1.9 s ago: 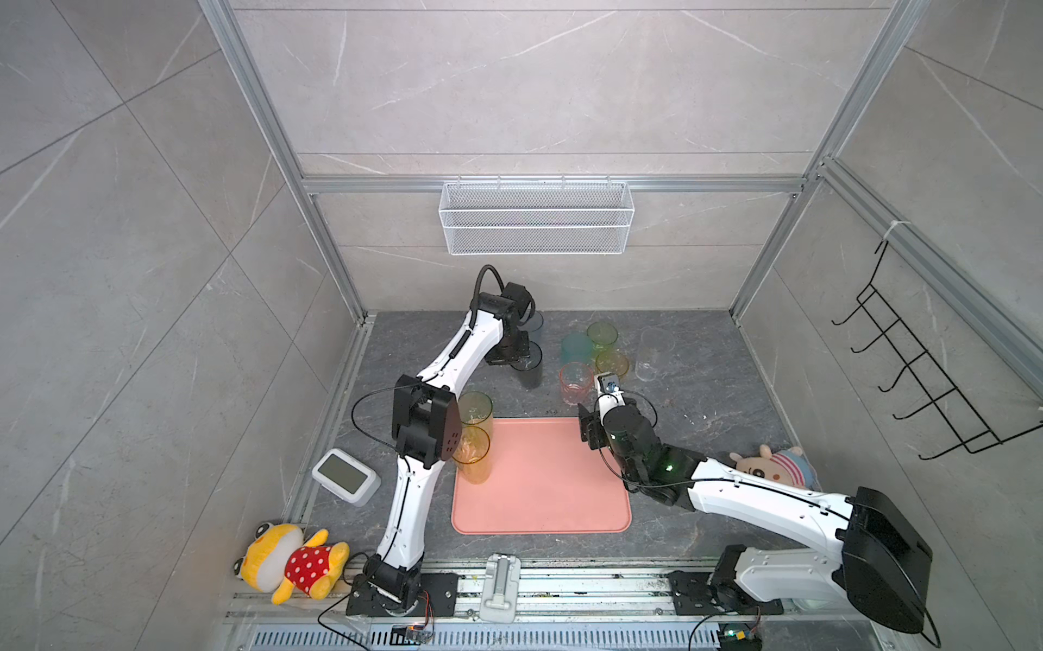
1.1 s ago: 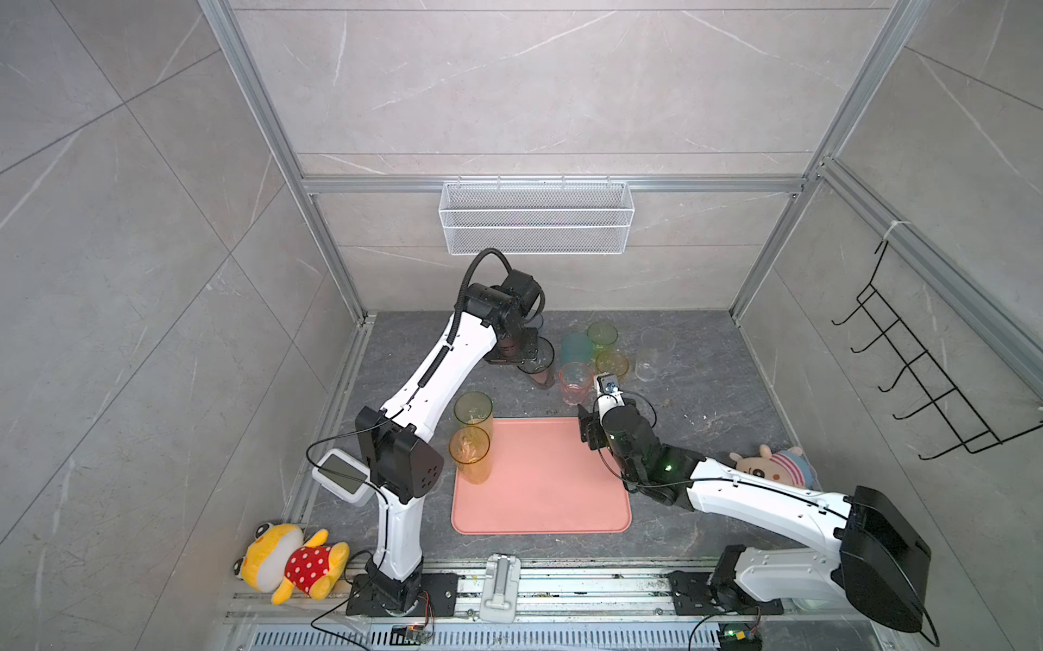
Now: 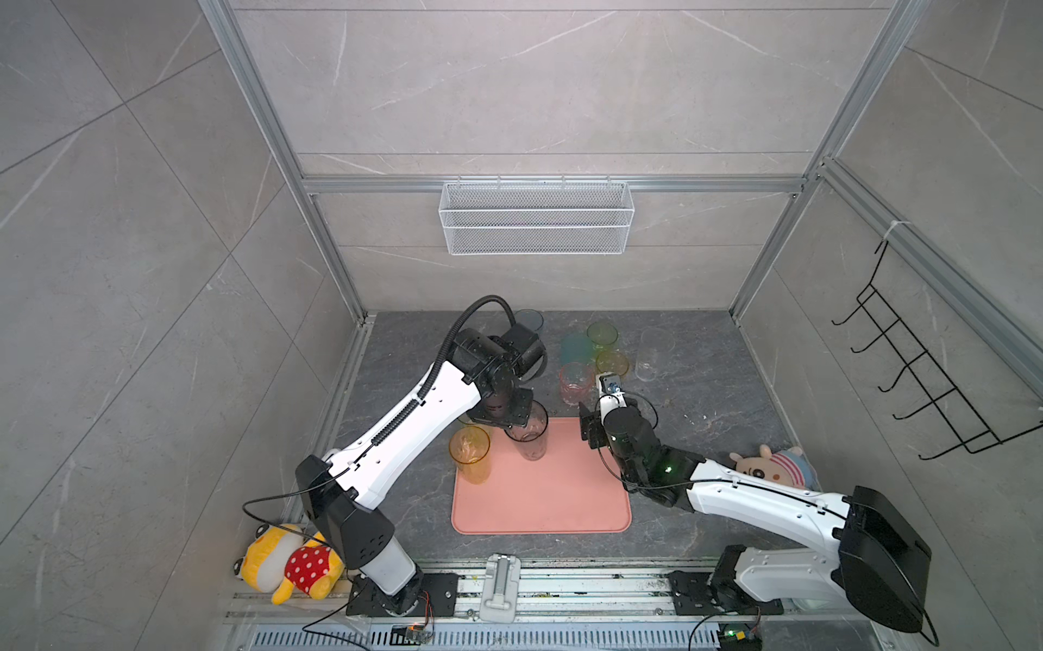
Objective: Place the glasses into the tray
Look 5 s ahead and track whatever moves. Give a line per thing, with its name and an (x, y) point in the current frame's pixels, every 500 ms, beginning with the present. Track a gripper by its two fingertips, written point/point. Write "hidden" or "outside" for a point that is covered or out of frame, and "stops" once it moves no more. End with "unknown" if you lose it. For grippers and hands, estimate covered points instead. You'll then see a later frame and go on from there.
dark gray glass: (528, 430) (512, 469) (491, 493) (484, 495) (477, 500) (471, 500) stops
robot's left gripper: (505, 424)/(508, 424) (487, 466)/(490, 467) (466, 491)/(469, 491) (459, 495)/(463, 495) (452, 499)/(456, 499) (444, 501)/(456, 499) (441, 483)/(463, 479) (444, 424)/(471, 419) (408, 420)/(448, 410) (400, 426)/(445, 416) (399, 424)/(444, 414)
robot's right gripper: (580, 404)/(610, 396) (580, 404)/(610, 397) (580, 404)/(611, 396) (579, 405)/(610, 397) (579, 406)/(609, 398) (579, 406)/(609, 398) (579, 406)/(609, 398) (581, 403)/(612, 396) (561, 362)/(597, 358) (546, 330)/(584, 327) (545, 303)/(580, 303)

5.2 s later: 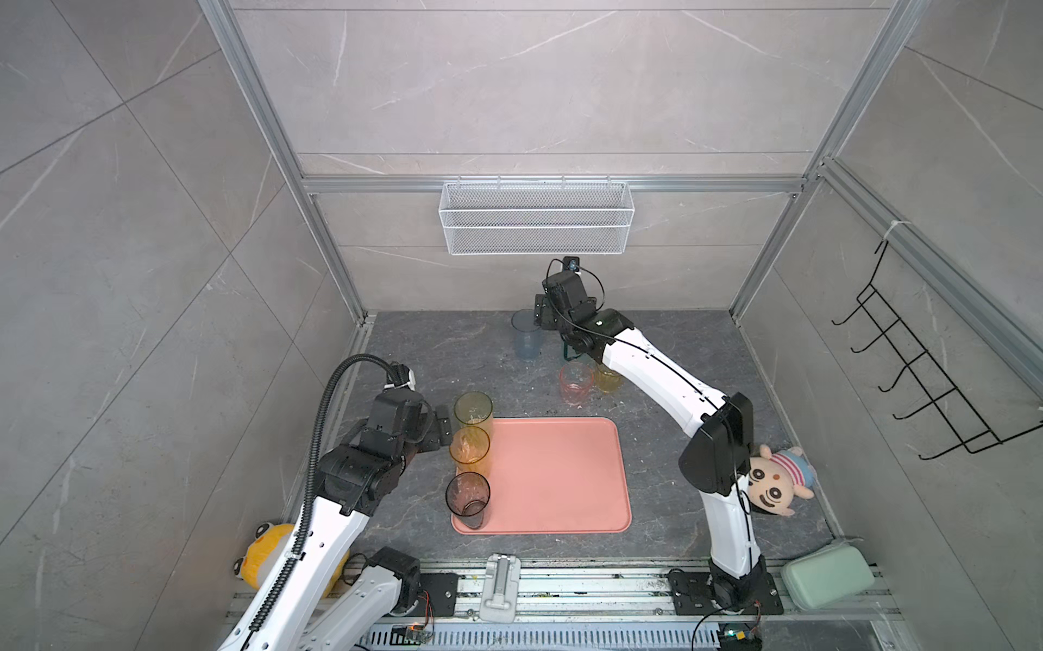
blue glass: (528, 334) (528, 334) (528, 334) (528, 334) (528, 334) (527, 331) (526, 329) (535, 313) (540, 337) (540, 377) (543, 407)
robot's right gripper: (542, 303)/(577, 304) (529, 303)/(559, 305) (534, 314)/(558, 318) (529, 321)/(548, 325) (527, 320)/(542, 323) (533, 322)/(541, 325) (538, 329)/(540, 329) (547, 304)/(549, 304) (561, 337)/(563, 337) (555, 377)/(557, 377) (561, 406)/(563, 405)

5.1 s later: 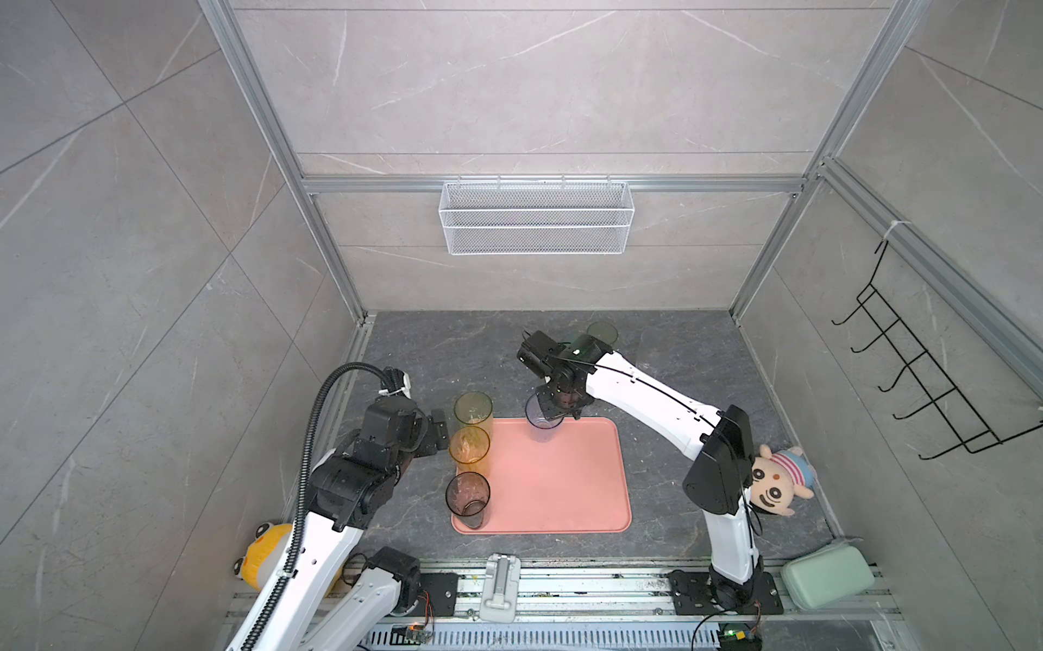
robot's right gripper: (560, 408)/(562, 408) (556, 413)/(558, 413) (557, 412)/(559, 412) (557, 415)/(561, 415) (556, 413)/(568, 409) (559, 384)/(576, 380) (586, 344)/(606, 343) (582, 338)/(600, 339) (580, 343)/(598, 344) (579, 350)/(596, 351) (578, 352)/(594, 353)

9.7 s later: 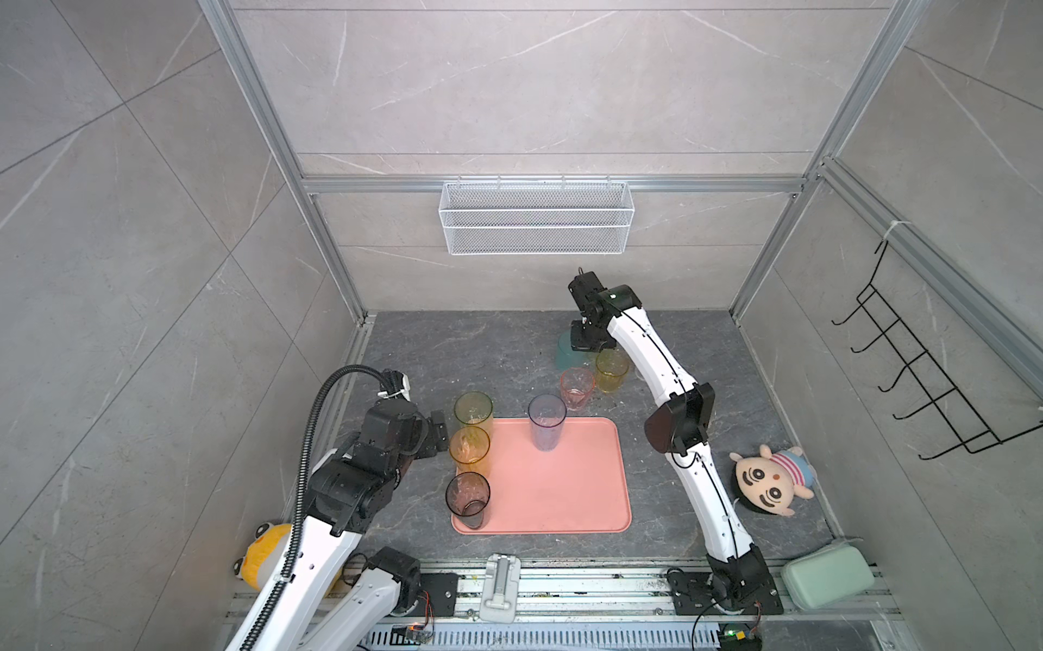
frosted teal glass: (570, 350) (579, 335) (583, 379) (596, 418) (575, 451) (561, 457) (554, 461) stops
robot's right gripper: (586, 347)/(587, 347) (597, 326)/(598, 326) (606, 370)/(608, 370) (616, 409)/(618, 409) (593, 444)/(595, 443) (577, 452)/(578, 451) (567, 461)/(569, 461) (563, 459)/(566, 458) (558, 461)/(570, 457) (559, 453)/(577, 448) (567, 414)/(588, 408)

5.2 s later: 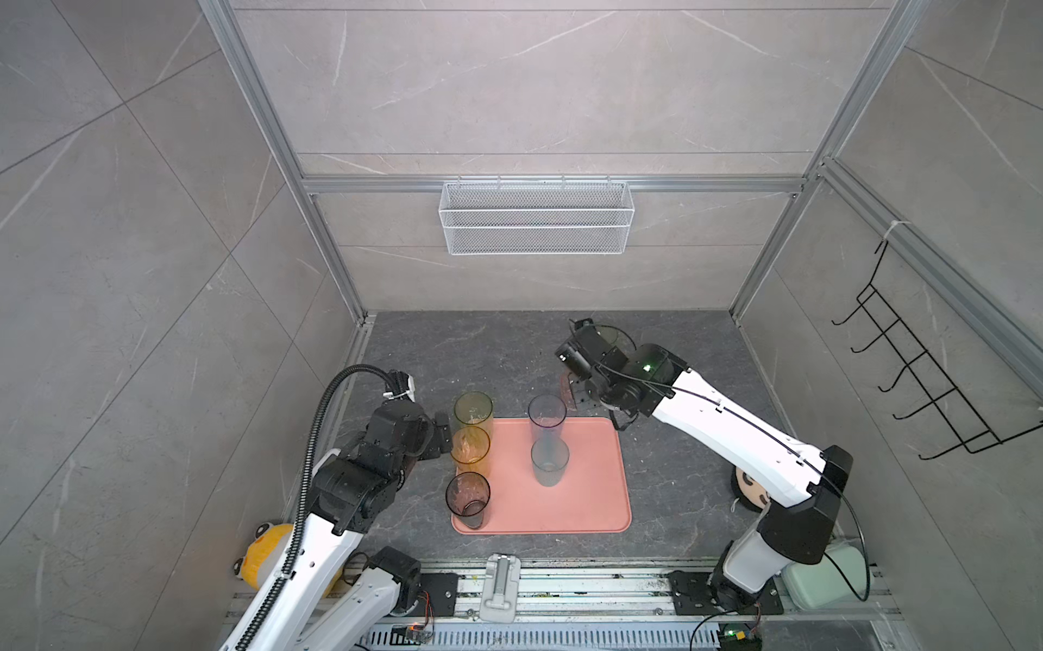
robot's right gripper: (580, 385)/(602, 379) (631, 334)/(656, 336) (648, 332)/(670, 338) (654, 338)/(676, 345) (657, 344)/(678, 352) (660, 347)/(677, 354) (663, 348)/(674, 352) (667, 351)/(671, 352) (671, 355)/(673, 356) (679, 356)/(681, 357) (669, 377)/(671, 377)

